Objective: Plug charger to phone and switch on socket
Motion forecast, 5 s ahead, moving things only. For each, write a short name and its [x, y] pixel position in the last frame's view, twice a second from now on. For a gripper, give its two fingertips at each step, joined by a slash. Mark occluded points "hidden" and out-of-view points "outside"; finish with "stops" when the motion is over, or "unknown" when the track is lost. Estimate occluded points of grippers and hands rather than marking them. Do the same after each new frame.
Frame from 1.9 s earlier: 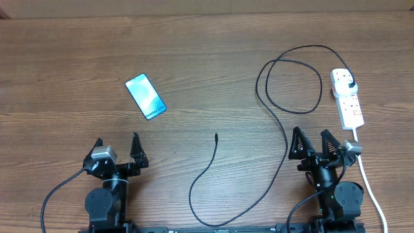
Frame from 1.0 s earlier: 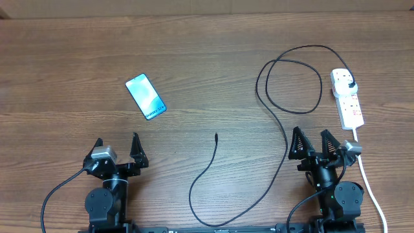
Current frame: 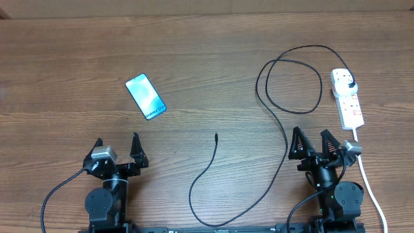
robot's left gripper: [103, 140]/[135, 134] [103, 140]/[135, 134] [103, 140]/[135, 134] [103, 140]/[135, 134] [103, 140]/[135, 134] [102, 140]/[135, 135] [94, 131]/[129, 125] [87, 100]/[123, 90] [109, 106]/[140, 97] [124, 120]/[150, 105] [130, 94]/[157, 79]

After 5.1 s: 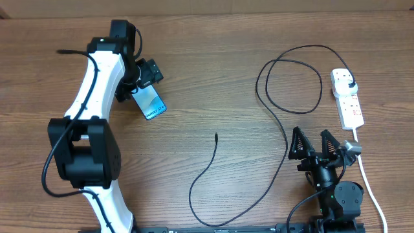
robot's left gripper: [131, 98]/[157, 82] [134, 107]/[159, 93] [134, 106]/[159, 92] [134, 106]/[159, 91] [134, 105]/[159, 90] [134, 105]/[159, 90] [135, 107]/[158, 89] [134, 106]/[156, 89] [135, 107]/[158, 89] stops

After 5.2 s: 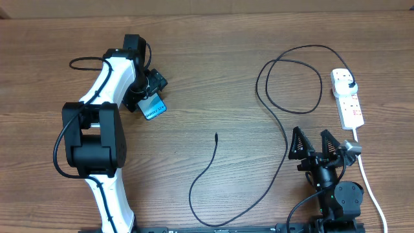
robot's left gripper: [138, 108]/[160, 90] [137, 109]/[158, 91] [137, 110]/[158, 92] [137, 110]/[158, 92] [137, 112]/[158, 94] [136, 114]/[157, 96] [137, 113]/[157, 95] [132, 114]/[152, 95] stops

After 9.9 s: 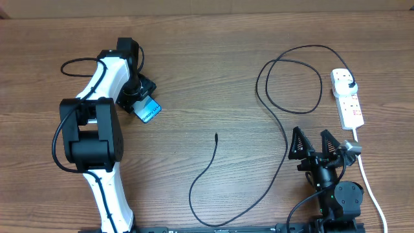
blue-screen smartphone: [140, 101] [140, 101] [139, 101] [138, 94] [145, 82] [166, 77] [180, 78] stops
robot's left gripper: [133, 111]/[148, 96] [133, 111]/[147, 96] [133, 111]/[147, 96] [131, 108]/[146, 94] [136, 88]/[151, 72] [166, 89]/[177, 68] [179, 89]/[186, 65] stops

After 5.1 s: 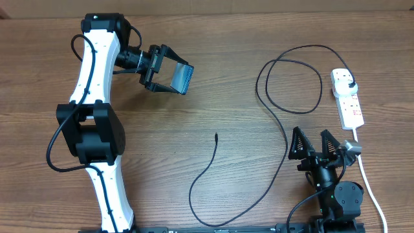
blue-screen smartphone: [182, 78] [181, 79] [179, 81] [179, 83] [182, 86] [184, 89] [185, 91] [190, 93] [202, 98] [220, 103] [230, 106]
robot's left gripper: [179, 89]/[186, 64] [179, 89]/[186, 64] [178, 89]/[186, 65] [174, 97]/[185, 76] [181, 103]/[197, 85] [180, 102]/[196, 85] [180, 102]/[196, 84] [180, 103]/[194, 85] [198, 109]/[211, 91] [225, 113]/[239, 95] [225, 115]/[238, 96]
robot's right gripper: [298, 129]/[323, 132] [297, 129]/[323, 132] [298, 129]/[324, 132] [297, 129]/[323, 132] [297, 129]/[323, 131] [292, 131]/[312, 133] [265, 97]/[281, 110] [235, 104]/[243, 117] [227, 106]/[238, 119] [229, 108]/[240, 121] [232, 103]/[244, 118]

